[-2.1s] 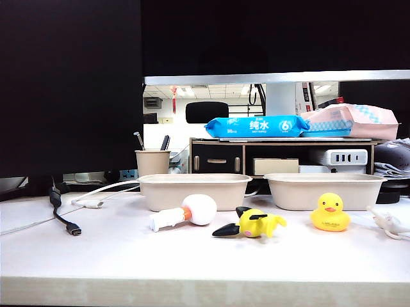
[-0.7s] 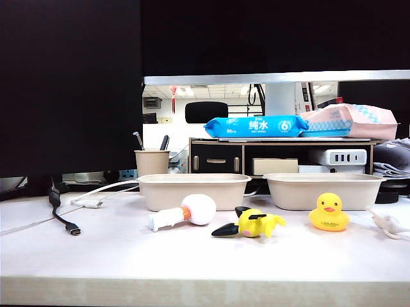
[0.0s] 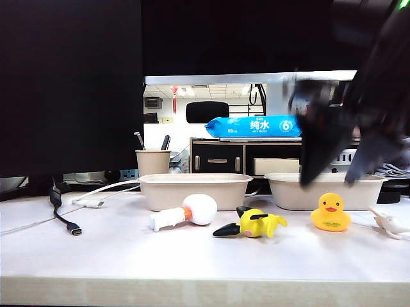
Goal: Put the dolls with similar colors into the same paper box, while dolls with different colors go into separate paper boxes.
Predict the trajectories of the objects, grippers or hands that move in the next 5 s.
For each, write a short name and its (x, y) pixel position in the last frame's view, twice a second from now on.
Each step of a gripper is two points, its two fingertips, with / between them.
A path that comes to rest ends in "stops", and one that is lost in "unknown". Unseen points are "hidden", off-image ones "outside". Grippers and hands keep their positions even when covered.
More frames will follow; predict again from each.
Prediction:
yellow rubber duck: (330, 213) (330, 213) (328, 214) (315, 199) (274, 174) (206, 152) (179, 179) (168, 191) stops
robot's right gripper: (304, 181)/(346, 181) (301, 228)/(343, 222) (312, 225)/(337, 220) (315, 220)/(329, 218) (257, 143)/(270, 148) (193, 152)/(206, 157) (200, 142)/(239, 155) (225, 173)/(270, 183) (240, 235)/(287, 237) (225, 240)/(267, 235) (234, 235)/(258, 231)

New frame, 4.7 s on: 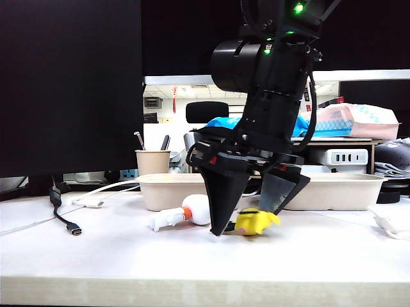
yellow rubber duck: (168, 191) (168, 191) (168, 191) (168, 191) (169, 191) (193, 194) hidden (202, 191) stops
yellow Pichu doll with black ears: (249, 223) (250, 224) (245, 190) (212, 173) hidden hidden hidden hidden hidden hidden hidden
white doll with orange collar: (186, 213) (186, 213) (186, 213) (186, 213) (185, 213) (172, 216) (185, 212) (194, 209) stops
beige paper box: (192, 191) (192, 191) (192, 191) (193, 191) (195, 192) (209, 196) (220, 194) stops
robot's right gripper: (214, 236)/(258, 232) (238, 233)/(256, 230) (231, 201)/(248, 199) (194, 167)/(209, 167) (188, 179)/(214, 179) (159, 202)/(191, 200) (195, 194)/(223, 189) (201, 152)/(227, 150) (165, 161)/(198, 164) (164, 163)/(198, 162) (167, 170)/(202, 168)

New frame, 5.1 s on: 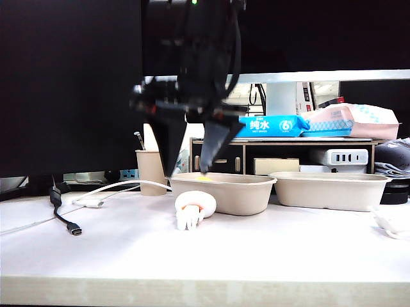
white doll with orange collar: (194, 209) (194, 209) (193, 209) (184, 209) (178, 208) (178, 178) (186, 126) (291, 132) (297, 156) (294, 183) (294, 183)
robot's right gripper: (167, 176)/(202, 174) (173, 201)/(209, 195) (160, 229)/(209, 222) (158, 227)/(196, 222) (166, 225)/(188, 222) (167, 224)/(187, 221) (175, 139)/(195, 140) (290, 143)/(306, 141) (293, 163)/(314, 160) (309, 163)/(335, 159) (362, 170)/(388, 164)

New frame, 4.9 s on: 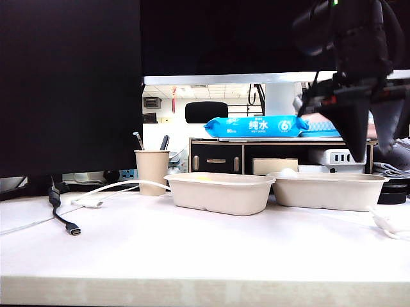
small white animal figurine: (391, 225) (391, 225) (391, 225) (391, 225) (391, 225) (381, 225) (372, 225) (357, 212) (321, 160) (329, 150) hidden
robot's left gripper: outside outside (19, 145)/(19, 145) (22, 151)/(22, 151) stops
robot's right gripper: (359, 162)/(386, 156) (375, 203)/(404, 197) (369, 222)/(399, 216) (378, 235)/outside (384, 246)/outside (356, 238)/(391, 236) (358, 237)/(373, 236) (349, 230)/(363, 229) (310, 160)/(321, 160) (325, 152)/(335, 152) (318, 155)/(337, 155)

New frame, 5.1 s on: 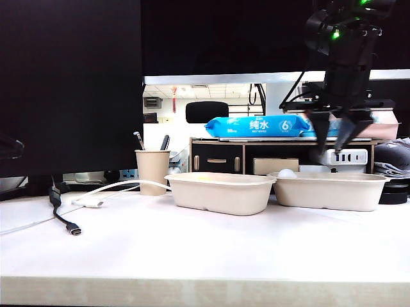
robot's left gripper: (22, 150)/(22, 150) outside outside stops
robot's right gripper: (319, 156)/(336, 156) (294, 132)/(295, 133) (242, 31)/(243, 31) (231, 7)/(232, 8) (232, 10)/(233, 10) outside outside outside outside outside outside

